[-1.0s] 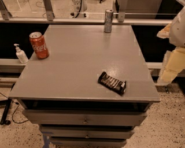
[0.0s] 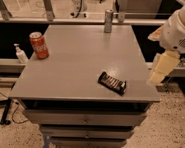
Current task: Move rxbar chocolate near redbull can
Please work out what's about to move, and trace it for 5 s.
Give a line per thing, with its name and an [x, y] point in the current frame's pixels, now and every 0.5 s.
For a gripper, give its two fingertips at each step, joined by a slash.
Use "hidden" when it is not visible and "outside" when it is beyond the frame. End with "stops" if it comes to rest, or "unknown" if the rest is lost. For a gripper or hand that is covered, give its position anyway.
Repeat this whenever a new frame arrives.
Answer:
black rxbar chocolate bar: [112, 84] [112, 84] [112, 84] [112, 84] [112, 84] [112, 84] [112, 84] [112, 82] [112, 81] [118, 68] [126, 49]
robot gripper: [150, 84]/[148, 38] [140, 86]/[140, 43] [129, 90]/[132, 51] [123, 95]/[127, 55] [118, 96]/[124, 57] [114, 94]/[120, 65] [111, 92]/[115, 74] [110, 87]/[113, 76] [111, 86]/[114, 75] [118, 73]/[121, 62] [126, 54]/[129, 43]

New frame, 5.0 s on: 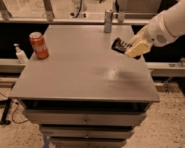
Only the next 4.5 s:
black rxbar chocolate bar: [126, 49] [124, 44] [121, 35] [118, 26] [116, 25] [119, 27] [119, 28] [117, 34] [116, 35] [116, 35]
robot gripper: [126, 54]/[129, 43] [123, 50]/[127, 39] [120, 39]/[124, 30] [118, 30]/[121, 22] [116, 29]/[119, 22] [118, 31]/[120, 24] [118, 32]/[120, 25] [116, 32]/[119, 23] [113, 37]/[120, 19] [119, 38]/[126, 16]

